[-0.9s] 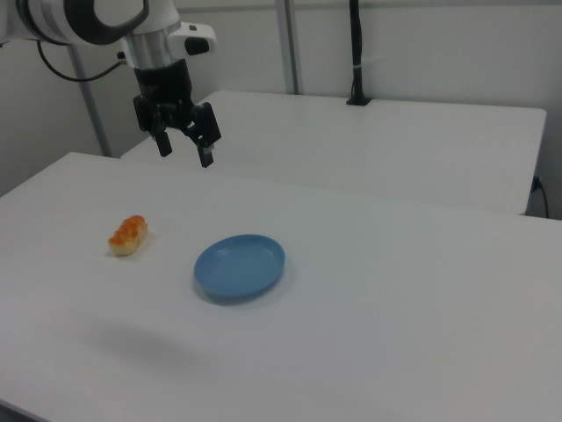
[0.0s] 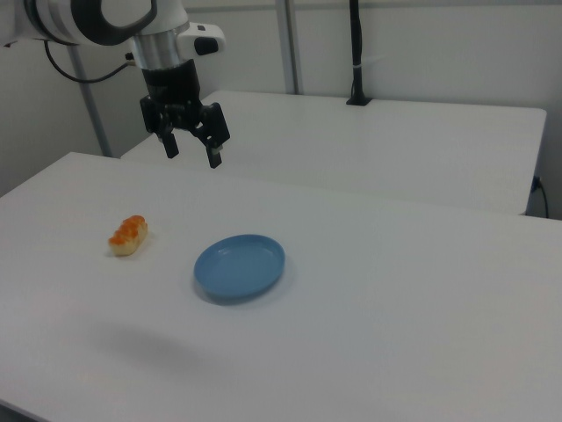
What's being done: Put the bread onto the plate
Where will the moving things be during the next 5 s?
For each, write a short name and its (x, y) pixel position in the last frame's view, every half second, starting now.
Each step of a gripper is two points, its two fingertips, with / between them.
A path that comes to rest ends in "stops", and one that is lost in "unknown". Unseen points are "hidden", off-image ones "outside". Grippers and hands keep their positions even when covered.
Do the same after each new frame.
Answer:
orange-topped bread: (128, 236) (128, 236) (128, 236) (128, 236) (128, 236) (128, 236) (128, 236) (128, 236) (129, 236) (140, 236) (179, 238)
gripper: (215, 165)/(175, 157) (215, 164)/(176, 156) (215, 164)/(176, 156) (213, 165)/(173, 157) (204, 170)/(163, 164) (154, 182)/(117, 173) (126, 216)/(94, 205) (128, 234)/(100, 224) (135, 241)/(108, 231) (133, 246)/(116, 239) (171, 213)/(158, 210)

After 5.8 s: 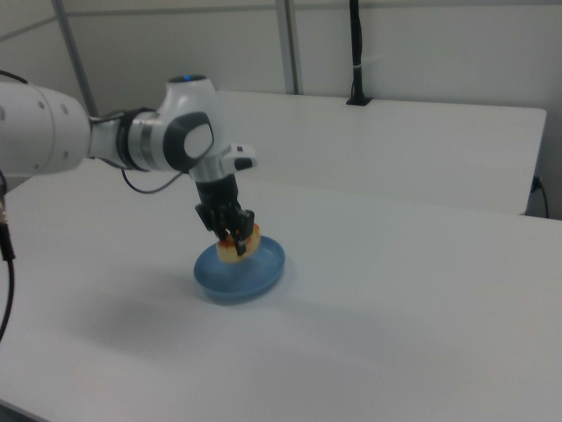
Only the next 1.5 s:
orange-topped bread: (238, 242) (246, 254) (249, 259) (249, 259)
gripper: (241, 252)/(227, 248) (253, 270)/(237, 266) (255, 264)/(225, 257) (226, 205)/(199, 199)

